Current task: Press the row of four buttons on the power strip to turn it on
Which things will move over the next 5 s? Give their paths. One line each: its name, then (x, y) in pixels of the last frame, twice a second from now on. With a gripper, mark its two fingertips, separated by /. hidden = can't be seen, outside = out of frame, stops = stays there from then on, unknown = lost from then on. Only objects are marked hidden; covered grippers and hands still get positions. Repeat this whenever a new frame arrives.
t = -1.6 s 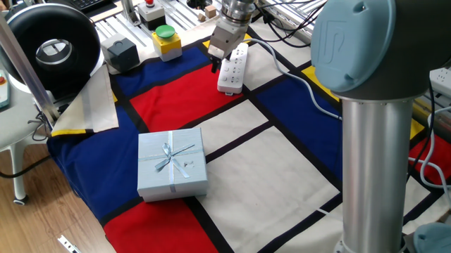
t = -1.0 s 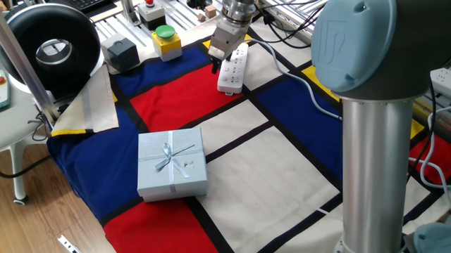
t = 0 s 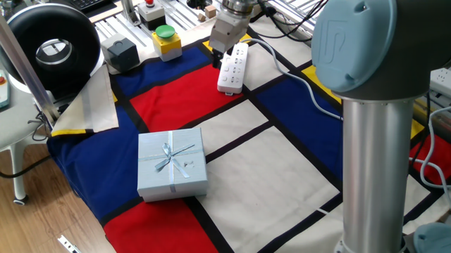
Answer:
gripper: (214, 67)/(227, 56) (209, 67)/(224, 56) (210, 73)/(225, 62) (209, 76)/(224, 64) (209, 77)/(224, 66) (209, 80)/(224, 68) (209, 81)/(224, 69) (209, 81)/(224, 70) (209, 82)/(224, 70) (210, 79)/(226, 67) (211, 77)/(225, 65)

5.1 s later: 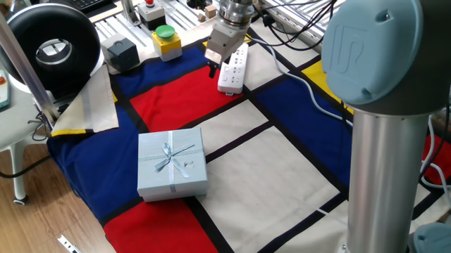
gripper: (211, 77)/(225, 65) (213, 76)/(227, 63) (210, 82)/(224, 68) (208, 90)/(222, 76) (209, 92)/(223, 78) stops

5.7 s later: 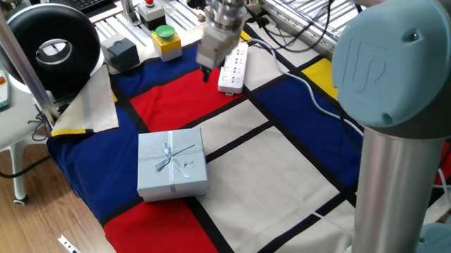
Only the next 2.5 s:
gripper: (205, 77)/(217, 67) (202, 60)/(207, 57) (207, 49)/(209, 48) (207, 46)/(209, 45) stops

